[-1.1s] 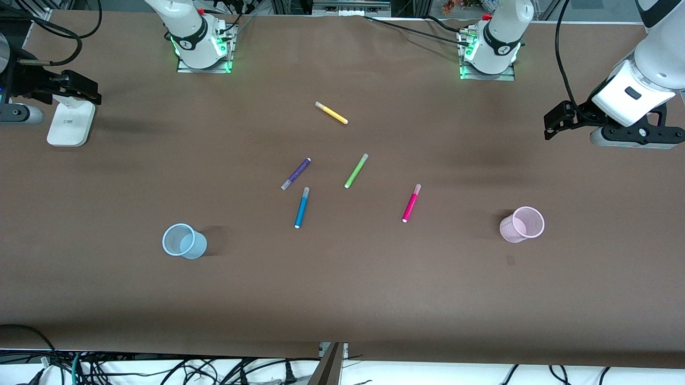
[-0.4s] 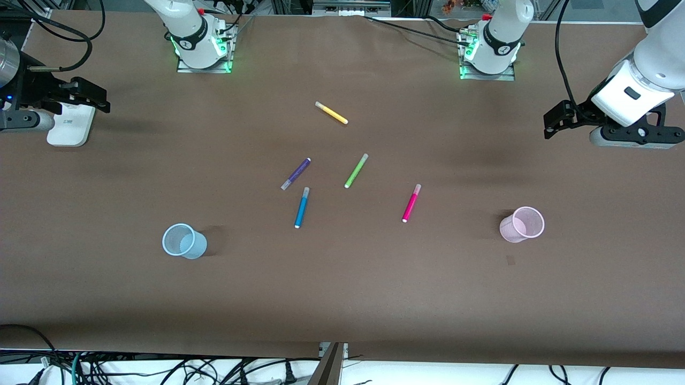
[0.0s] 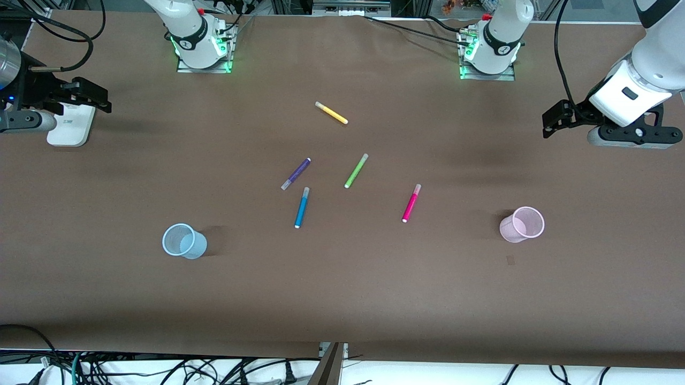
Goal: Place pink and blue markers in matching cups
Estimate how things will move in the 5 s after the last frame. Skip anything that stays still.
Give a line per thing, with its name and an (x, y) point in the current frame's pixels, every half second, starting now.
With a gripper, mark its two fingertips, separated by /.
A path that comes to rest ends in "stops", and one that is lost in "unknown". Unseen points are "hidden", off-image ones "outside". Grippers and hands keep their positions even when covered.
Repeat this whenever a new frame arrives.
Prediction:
blue marker: (302, 207) (302, 207) (302, 207) (302, 207) (302, 207) (302, 207) (302, 207) (300, 210) (274, 209) (223, 203) (191, 208)
pink marker: (411, 203) (411, 203) (411, 203) (411, 203) (411, 203) (411, 203) (409, 203) (421, 201) (469, 196) (522, 211) (530, 220)
robot's left gripper: (545, 134)/(587, 137) (521, 132)/(560, 136) (492, 149)/(526, 155) (434, 174)/(462, 181) (407, 183)/(434, 190) (398, 187)/(424, 195) (408, 189)/(416, 192) (424, 186)/(429, 187) (475, 177)/(481, 180) (547, 190)/(552, 194) (556, 199)/(560, 204)
robot's right gripper: (64, 111)/(108, 109) (101, 130)/(142, 125) (175, 167)/(210, 166) (253, 185)/(283, 187) (276, 195)/(305, 197) (284, 200)/(311, 202) (287, 202)/(309, 205) (297, 206)/(302, 207) (273, 202)/(279, 203) (220, 196)/(226, 198) (188, 203)/(193, 205)

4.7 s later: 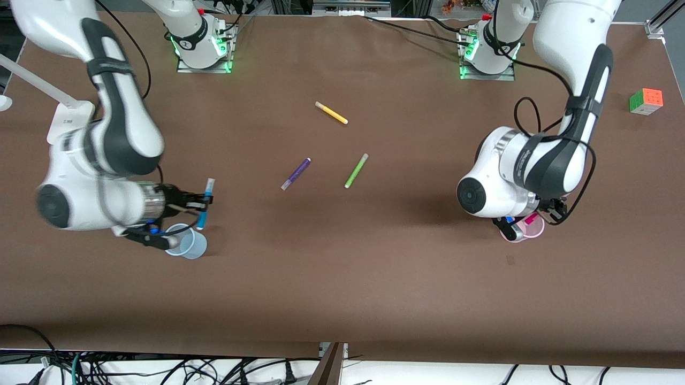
blue marker: (205, 203) (183, 212) (176, 222) (180, 229) (183, 235) (186, 241) stops
robot's left gripper: (559, 195)/(564, 200) (553, 199)/(558, 205) (541, 191)/(559, 214) (531, 180)/(563, 196) (508, 170)/(547, 170) (526, 176)/(567, 171) (580, 175)/(620, 170) (567, 150)/(606, 145) stops
robot's right gripper: (204, 199)/(209, 200) (183, 207)/(187, 209) (179, 217)/(181, 220) (181, 219)/(182, 222) (176, 215)/(179, 228) (153, 206)/(161, 215) (100, 148)/(131, 153) (72, 92)/(113, 98) (94, 83)/(134, 88) (99, 83)/(140, 88) (99, 84)/(140, 88)

